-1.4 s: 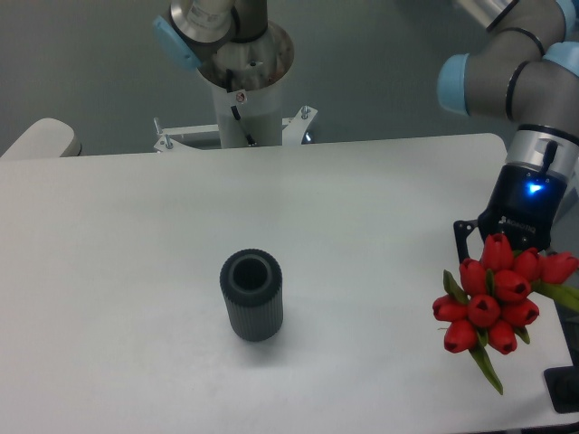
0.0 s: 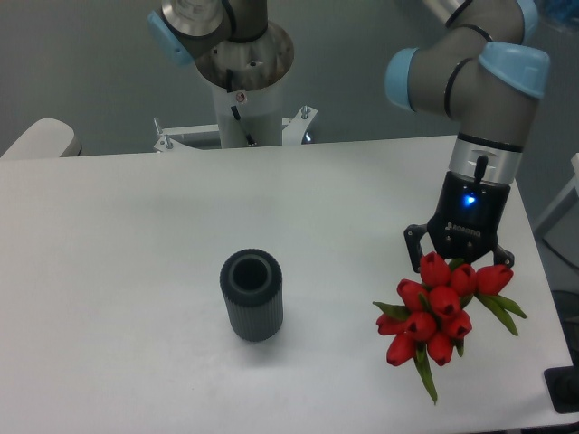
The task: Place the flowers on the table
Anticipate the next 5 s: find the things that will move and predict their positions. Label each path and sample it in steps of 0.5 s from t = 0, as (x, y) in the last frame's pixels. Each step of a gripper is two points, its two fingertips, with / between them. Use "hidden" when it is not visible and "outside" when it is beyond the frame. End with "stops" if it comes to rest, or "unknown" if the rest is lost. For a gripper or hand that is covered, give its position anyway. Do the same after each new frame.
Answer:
red tulip bouquet: (442, 301) (424, 284) (414, 279) (406, 290) (389, 304) (376, 318) (384, 322) stops
gripper: (451, 313)/(429, 305) (433, 278)/(414, 272) (434, 256)/(415, 255) (418, 265)/(401, 266) (395, 281)/(377, 283) (390, 298)/(355, 300) (422, 305)/(368, 311) (436, 336)/(375, 330) (469, 324)/(413, 296) (525, 293)/(467, 264) (529, 284)/(473, 253)

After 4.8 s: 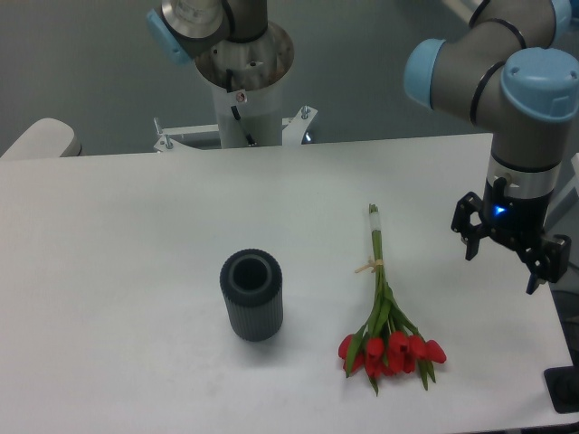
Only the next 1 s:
gripper: (531, 287)/(474, 256) (523, 282)/(469, 252) (518, 290)/(465, 258)

